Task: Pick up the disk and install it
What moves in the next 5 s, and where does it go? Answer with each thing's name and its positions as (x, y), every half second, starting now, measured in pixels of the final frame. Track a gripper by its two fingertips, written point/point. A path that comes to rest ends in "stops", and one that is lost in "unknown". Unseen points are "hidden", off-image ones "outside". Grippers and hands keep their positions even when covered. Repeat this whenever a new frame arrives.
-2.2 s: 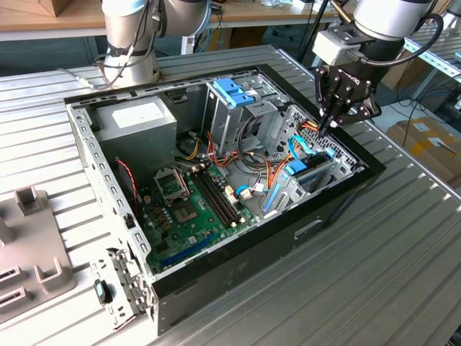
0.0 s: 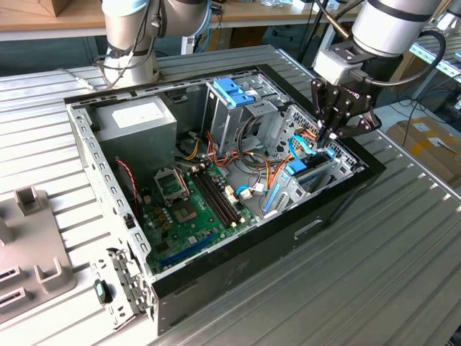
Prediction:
black SATA power connector with coloured wires: (321, 143) (320, 147) (320, 149) (319, 150) stops
gripper: (323, 139)/(326, 142) (323, 142)/(325, 145) (322, 144)/(324, 147) (321, 145)/(324, 148) (320, 147)/(323, 149) stops

